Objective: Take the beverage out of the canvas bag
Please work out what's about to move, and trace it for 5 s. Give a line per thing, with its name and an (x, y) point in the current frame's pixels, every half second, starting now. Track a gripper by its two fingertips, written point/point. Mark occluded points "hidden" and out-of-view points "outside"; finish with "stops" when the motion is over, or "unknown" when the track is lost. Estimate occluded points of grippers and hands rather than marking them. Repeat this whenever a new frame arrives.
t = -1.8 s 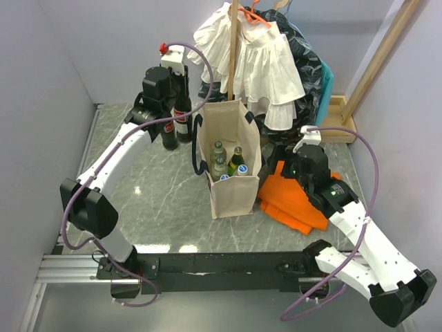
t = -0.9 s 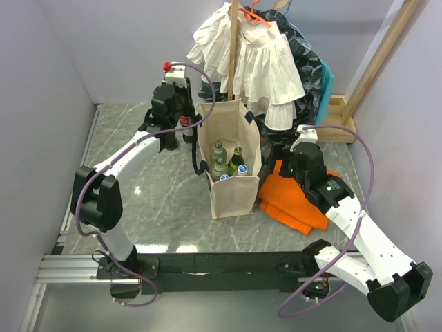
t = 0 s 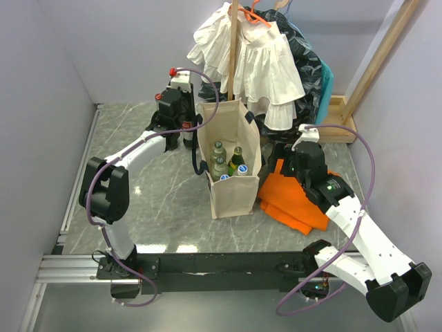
robot's left gripper: (185, 91)/(192, 91) (184, 92)/(191, 92) (177, 79)/(191, 80) (175, 74)/(193, 75) (181, 71)/(205, 77) (204, 92)/(224, 104) (206, 106)/(225, 116) (214, 126)/(231, 134) (215, 140)/(230, 146) stops
robot's right gripper: (269, 158)/(294, 160) (269, 158)/(294, 160) (269, 158)/(294, 160) (270, 158)/(295, 159) (268, 159)/(293, 160) (269, 153)/(294, 152) (261, 144)/(286, 141) (249, 145)/(272, 142) (254, 144)/(278, 141) stops

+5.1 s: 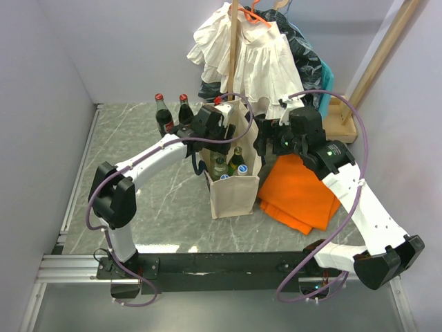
clear glass bottle: (218, 158) (218, 158) (218, 158) (218, 156) (218, 154) (218, 152) (218, 147) (218, 142) (218, 133) (218, 128) (217, 126)
robot's left gripper: (214, 142)/(229, 148) (214, 144)/(226, 149) (215, 146)/(223, 149) (216, 147)/(222, 149) (216, 140)/(223, 143) (216, 138)/(222, 141) (218, 129)/(224, 132) (218, 127)/(225, 130) (217, 119)/(224, 122) (215, 114)/(222, 117) (212, 109)/(219, 112)
robot's right gripper: (255, 144)/(279, 141) (256, 144)/(280, 141) (257, 144)/(282, 142) (257, 144)/(282, 142) (257, 146)/(281, 143) (258, 146)/(282, 144) (259, 148)/(284, 145) (261, 147)/(285, 145) (262, 150)/(287, 149) (265, 156)/(289, 155) (266, 156)/(290, 155)

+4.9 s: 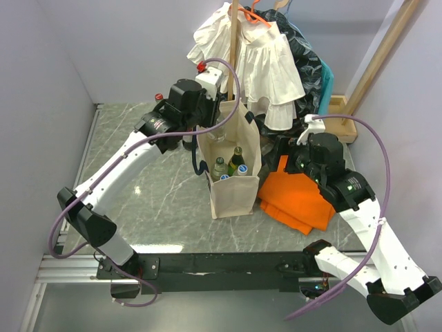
clear glass bottle: (217, 127) (215, 125) (212, 122) (201, 118) (186, 119) (177, 125) (171, 132) (173, 137) (178, 139) (182, 142) (187, 146)
robot's left gripper: (212, 110)/(219, 113) (210, 107)/(217, 110) (205, 104)/(213, 107) (197, 95)/(205, 98) (180, 91)/(189, 94) (166, 100)/(174, 102) (167, 113)/(175, 114) (169, 120)/(176, 121) (173, 121)/(180, 122) (176, 127)/(183, 128) (185, 135)/(192, 136)

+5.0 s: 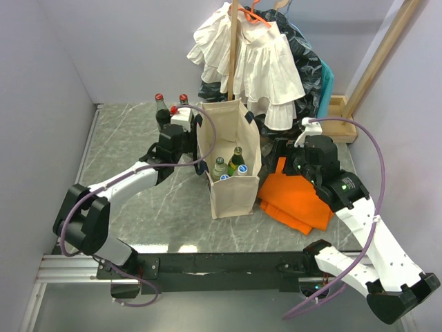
robot's left gripper: (185, 135)/(192, 136) (187, 135)/(194, 136) (188, 135)/(195, 136) (187, 135)/(193, 135) (186, 135)/(192, 135) (184, 132)/(194, 132) (182, 129)/(195, 129) (175, 122)/(192, 121) (165, 112)/(191, 111) (173, 94)/(200, 99) (196, 108)/(218, 118)

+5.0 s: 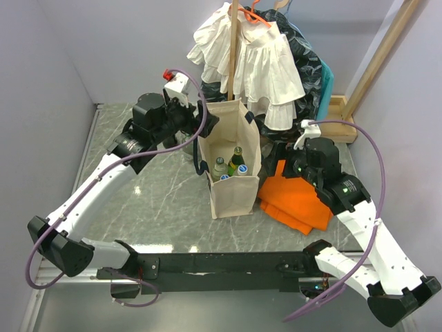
robot's left gripper: (196, 109)/(218, 118) (210, 119)/(229, 130) (223, 131)/(239, 143) (228, 140)/(244, 151) (227, 144)/(244, 153) (227, 141)/(244, 150) (229, 140)/(245, 149) (228, 148)/(244, 156) (231, 150)/(243, 156) (233, 151)/(243, 156) (235, 149)/(241, 152)
robot's right gripper: (262, 161)/(286, 160) (254, 161)/(276, 159) (255, 167)/(278, 165) (256, 171)/(278, 169) (254, 171)/(276, 169) (255, 178)/(276, 176) stops

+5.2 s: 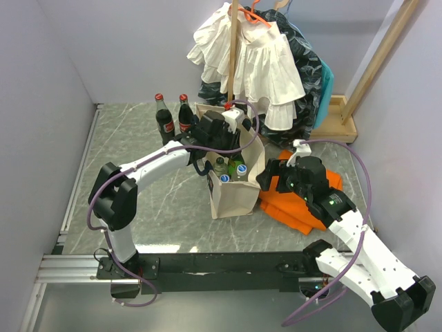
green glass bottle: (236, 163) (236, 163) (235, 158) (235, 153) (236, 146) (236, 143) (233, 143) (232, 140) (229, 138) (226, 134) (224, 131)
robot's left gripper: (236, 150)/(241, 152) (235, 149)/(240, 152) (235, 144)/(240, 147) (234, 142)/(239, 145) (237, 131)/(242, 134) (235, 131)/(241, 134) (235, 123)/(240, 126) (232, 121)/(238, 124) (229, 121)/(235, 124) (225, 116)/(231, 120) (221, 110)/(227, 114)

